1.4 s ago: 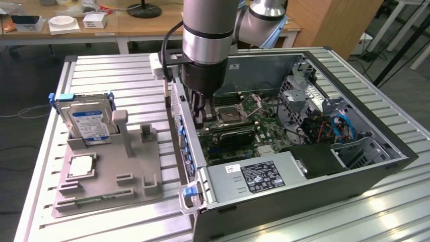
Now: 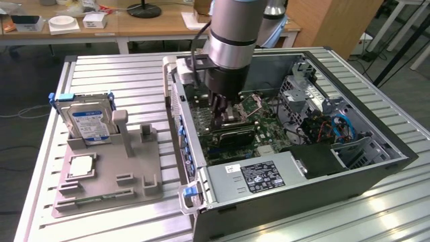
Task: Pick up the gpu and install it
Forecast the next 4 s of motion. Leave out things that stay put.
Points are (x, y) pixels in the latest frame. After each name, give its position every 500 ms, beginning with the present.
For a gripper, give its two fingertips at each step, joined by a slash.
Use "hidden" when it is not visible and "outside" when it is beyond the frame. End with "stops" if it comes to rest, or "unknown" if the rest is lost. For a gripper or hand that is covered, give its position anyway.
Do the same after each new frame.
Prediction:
gripper: (215, 128)/(215, 128) (224, 129)/(224, 129) (230, 129)/(230, 129) (231, 130)/(231, 130) (231, 132)/(231, 132) (230, 134)/(231, 134) (231, 133)/(231, 133) (232, 128)/(232, 128) (234, 121)/(234, 121)

